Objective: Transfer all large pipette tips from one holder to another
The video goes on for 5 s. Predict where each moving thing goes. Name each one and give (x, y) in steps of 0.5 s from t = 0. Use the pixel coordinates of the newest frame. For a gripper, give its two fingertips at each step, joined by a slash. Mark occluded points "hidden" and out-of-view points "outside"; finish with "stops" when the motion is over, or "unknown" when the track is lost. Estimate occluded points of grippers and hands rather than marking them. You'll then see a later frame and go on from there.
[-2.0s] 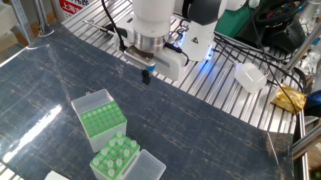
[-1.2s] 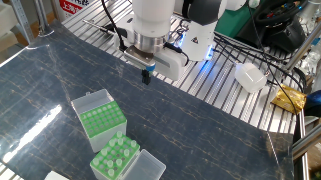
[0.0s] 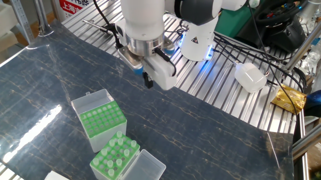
gripper: (150, 86)/(150, 86) (151, 89)/(151, 89) (150, 94)/(150, 94) (150, 94)/(150, 94) (149, 94)/(149, 94) (150, 94)/(150, 94) (149, 100)/(149, 100) (147, 111)/(147, 111) (144, 122)/(144, 122) (142, 130)/(142, 130) (139, 137)/(139, 137)

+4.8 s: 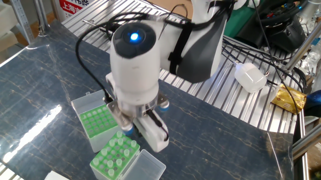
gripper: (140, 134)/(140, 134) (139, 137)/(139, 137) (136, 144)/(136, 144) (132, 145)/(132, 145) (134, 143)/(134, 143) (134, 143)/(134, 143) (134, 143)/(134, 143) (134, 143)/(134, 143) (128, 135)/(141, 152) (128, 134)/(142, 157) (129, 134)/(143, 157)

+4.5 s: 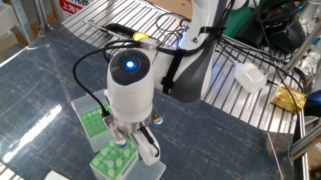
gripper: (128, 134)/(142, 157) (129, 134)/(143, 157) (129, 136)/(143, 158) (129, 136)/(142, 159) (129, 136)/(142, 159) (129, 136)/(142, 159) (129, 136)/(142, 159) (129, 136)/(142, 159) (129, 136)/(142, 159) (133, 143)/(137, 152) (135, 143)/(136, 145)

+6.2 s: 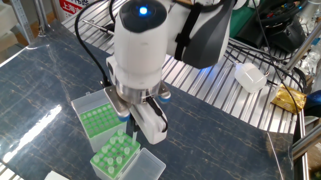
large clear pipette tip: (134, 137) (134, 133) (134, 128) (134, 124) (132, 119) (129, 114) (127, 110) (124, 107) stops
gripper: (135, 127)/(136, 128) (133, 122)/(134, 123) (133, 119)/(134, 121) (133, 113)/(135, 115) (131, 109)/(132, 110) (130, 104)/(131, 106) (126, 97)/(127, 99) (124, 96)/(126, 97) stops

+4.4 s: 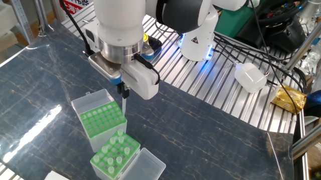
large clear pipette tip: (124, 105) (124, 105) (123, 105) (122, 108) (122, 111) (122, 112) (122, 114) (122, 115) (122, 121) stops
gripper: (123, 94)/(124, 96) (123, 94)/(124, 96) (122, 95)/(123, 96) (121, 96)/(123, 97) (121, 101)/(122, 102) (122, 105)/(124, 107) (122, 105)/(124, 106) (122, 105)/(124, 106) (122, 105)/(124, 106) (122, 105)/(124, 106) (116, 97)/(135, 116)

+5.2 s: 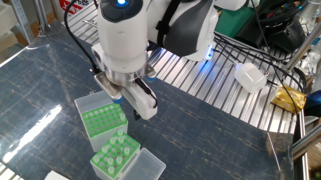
gripper: (120, 98)/(137, 118) (127, 99)/(141, 122) (135, 106)/(145, 130) (137, 116)/(143, 143) (136, 121)/(141, 148) (135, 126)/(137, 154) (131, 134)/(133, 162) (131, 141)/(132, 169) (130, 143)/(132, 171) stops

